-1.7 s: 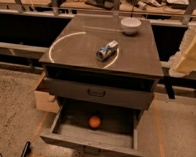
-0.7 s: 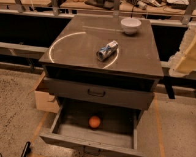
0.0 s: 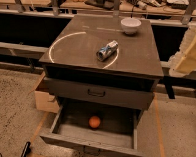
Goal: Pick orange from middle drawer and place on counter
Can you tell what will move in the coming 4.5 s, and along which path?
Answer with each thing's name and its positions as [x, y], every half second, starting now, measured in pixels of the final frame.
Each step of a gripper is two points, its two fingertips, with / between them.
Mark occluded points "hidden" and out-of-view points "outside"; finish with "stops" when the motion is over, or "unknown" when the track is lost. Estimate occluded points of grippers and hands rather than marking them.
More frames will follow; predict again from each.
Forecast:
robot gripper: [172, 74]/[170, 62] [172, 74]/[170, 62] [172, 74]/[170, 62] [172, 74]/[170, 62] [172, 74]/[170, 62] [172, 74]/[170, 62] [172, 74]/[170, 62] [171, 71]/[170, 60] [166, 63]/[167, 54] [162, 56]/[165, 47]

